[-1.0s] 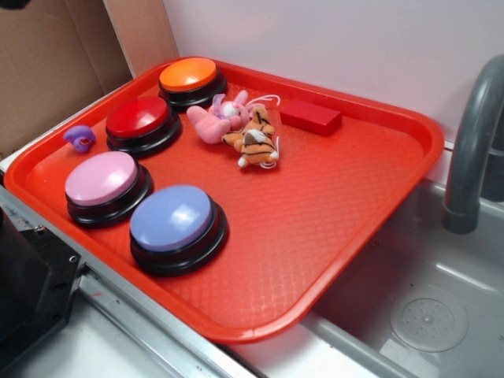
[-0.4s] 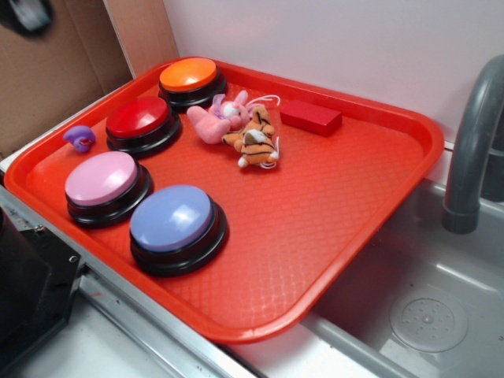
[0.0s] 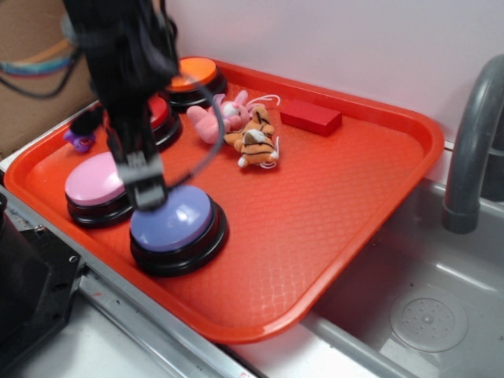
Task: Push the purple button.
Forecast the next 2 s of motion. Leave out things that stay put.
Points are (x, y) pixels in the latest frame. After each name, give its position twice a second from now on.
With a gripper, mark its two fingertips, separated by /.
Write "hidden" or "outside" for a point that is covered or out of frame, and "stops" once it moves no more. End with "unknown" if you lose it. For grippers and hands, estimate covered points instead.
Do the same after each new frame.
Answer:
purple button with black base: (179, 230) (179, 231) (174, 228) (169, 225) (169, 225)
robot's right gripper: (135, 139)/(153, 186) (170, 191)/(183, 237) (173, 172)/(186, 217) (121, 108)/(137, 148) (110, 98)/(127, 137)

